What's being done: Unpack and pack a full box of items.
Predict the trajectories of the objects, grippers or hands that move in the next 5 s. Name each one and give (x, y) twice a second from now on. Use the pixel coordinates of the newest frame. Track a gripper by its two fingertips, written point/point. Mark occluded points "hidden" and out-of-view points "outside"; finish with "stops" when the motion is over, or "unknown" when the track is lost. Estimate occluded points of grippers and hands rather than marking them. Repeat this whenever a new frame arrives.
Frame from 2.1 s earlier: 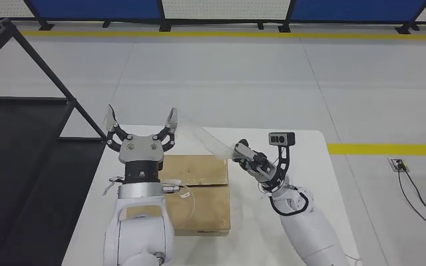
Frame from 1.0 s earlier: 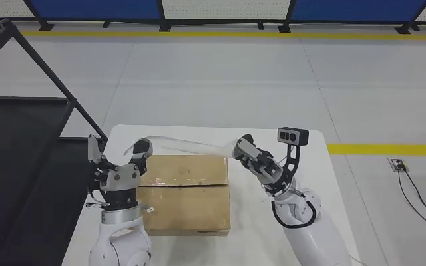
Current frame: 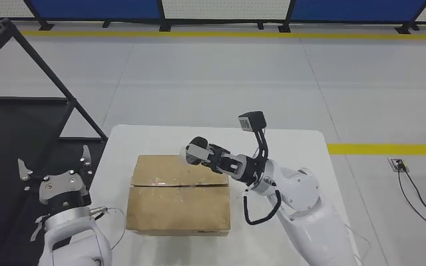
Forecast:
clear tape strip: (182, 159) (166, 167) (152, 153) (154, 145) (164, 140) (166, 142) (168, 144) (173, 153) (169, 151) (153, 172) (145, 184)
robot's left gripper: (92, 149)/(17, 162) (100, 149)/(26, 159) (115, 163)/(46, 166) (113, 165)/(42, 169) (144, 187)/(88, 184) (172, 177)/(132, 166) (152, 164)/(146, 163) (124, 166)/(124, 166) (111, 168)/(111, 168) (115, 171)/(115, 171) (106, 173)/(106, 172)
robot's right gripper: (187, 147)/(187, 147) (170, 157)/(170, 157) (161, 137)/(161, 136) (166, 132)/(166, 131) (185, 115)/(184, 115) (185, 120)/(185, 120) (191, 121)/(191, 121) (241, 132)/(216, 121) (260, 122)/(237, 129) (270, 118)/(248, 130) (253, 122)/(235, 138)

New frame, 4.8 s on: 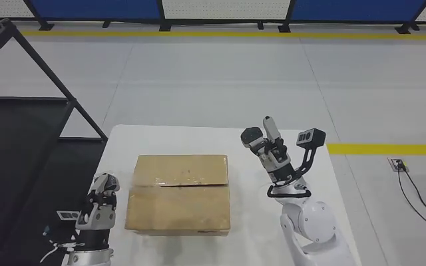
clear tape strip: (144, 184) (146, 185) (148, 187) (151, 190) (152, 191) (151, 190) (150, 189) (149, 187) (148, 185) (148, 182) (149, 181)
robot's left gripper: (106, 173)/(105, 173) (106, 172)/(105, 172) (106, 173)/(105, 173) (109, 176)/(108, 176) (109, 176)/(109, 176) (106, 178)/(105, 178) (101, 177)/(101, 177) (102, 178)/(101, 177) (100, 177)/(100, 177) stops
robot's right gripper: (268, 119)/(247, 131) (237, 132)/(223, 151) (209, 179)/(216, 179) (182, 225)/(218, 192) (178, 230)/(216, 192) (184, 213)/(220, 186) (189, 210)/(229, 186) (183, 216)/(218, 188) (187, 206)/(224, 184) (193, 202)/(235, 182) (185, 206)/(222, 181)

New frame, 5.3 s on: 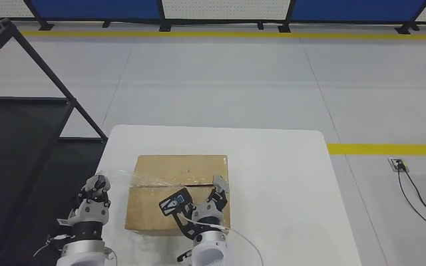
clear tape strip: (149, 180) (151, 182) (153, 183) (155, 184) (157, 184) (158, 184) (157, 184) (156, 184) (156, 184) (158, 185) (160, 186)
robot's left gripper: (98, 176)/(97, 175) (99, 176)/(98, 175) (104, 183)/(103, 182) (110, 186)/(109, 186) (113, 186)/(112, 185) (114, 185)/(113, 184) (113, 184)/(112, 183) (111, 183)/(110, 183) (109, 184)/(109, 184) (114, 186)/(114, 186) (116, 188)/(112, 186)
robot's right gripper: (186, 198)/(224, 176) (190, 195)/(230, 175) (185, 191)/(229, 171) (153, 213)/(188, 183) (188, 184)/(188, 183) (183, 197)/(217, 170) (185, 196)/(209, 167) (186, 195)/(196, 179) (195, 186)/(195, 186) (198, 186)/(198, 185) (200, 185)/(200, 185)

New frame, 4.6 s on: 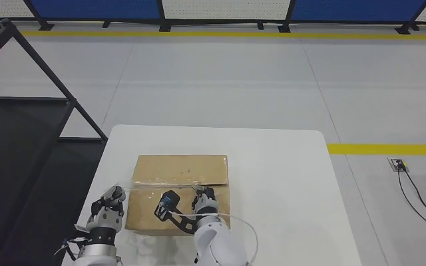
clear tape strip: (158, 186) (160, 186) (160, 185) (162, 182) (166, 179) (163, 182) (161, 185) (159, 187) (163, 185) (167, 184) (168, 185)
robot's left gripper: (115, 187)/(114, 186) (120, 191)/(105, 183) (118, 194)/(93, 181) (113, 192)/(92, 182) (93, 186)/(68, 179) (96, 181)/(78, 175) (95, 181)/(77, 175) (94, 182)/(77, 176) (103, 185)/(69, 174) (116, 180)/(69, 164) (124, 172)/(111, 162)
robot's right gripper: (199, 186)/(200, 185) (200, 185)/(200, 185) (204, 183)/(204, 182) (208, 181)/(208, 180) (211, 181)/(211, 181) (207, 183)/(207, 182) (209, 186)/(209, 186) (204, 191)/(204, 191) (211, 192)/(211, 192) (211, 193)/(211, 193) (211, 196)/(211, 195)

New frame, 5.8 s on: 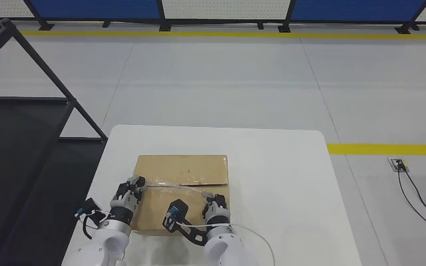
robot's left gripper: (137, 176)/(137, 176) (141, 179)/(141, 179) (143, 181)/(143, 181) (142, 179)/(142, 179) (142, 179)/(142, 179) (142, 180)/(142, 180) (142, 180)/(142, 180) (140, 179)/(140, 178) (139, 179)/(139, 179) (139, 179)/(139, 178) (115, 178)/(115, 178)
robot's right gripper: (210, 192)/(210, 192) (208, 192)/(208, 192) (211, 188)/(212, 187) (208, 195)/(218, 173) (210, 197)/(224, 170) (211, 196)/(232, 165) (214, 194)/(241, 164) (201, 199)/(235, 171) (194, 186)/(195, 186) (185, 185)/(186, 185) (176, 181)/(177, 181)

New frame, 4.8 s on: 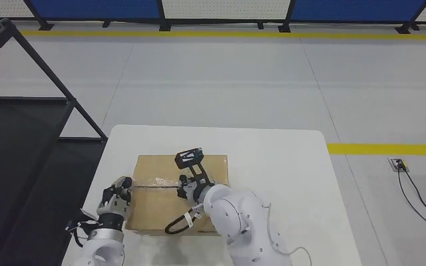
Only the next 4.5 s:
robot's left gripper: (124, 177)/(123, 177) (113, 178)/(112, 178) (112, 178)/(112, 178) (113, 177)/(112, 177) (115, 173)/(115, 173) (117, 170)/(116, 170) (117, 169)/(117, 169) (116, 168)/(115, 168) (88, 169)/(87, 169) (79, 180)/(79, 180)
robot's right gripper: (179, 182)/(179, 182) (176, 179)/(176, 179) (168, 179)/(168, 179) (171, 182)/(172, 182) (191, 183)/(192, 183) (212, 184)/(213, 184) (227, 183)/(228, 184) (231, 185)/(231, 185) (236, 175)/(236, 175) (206, 183)/(206, 183)

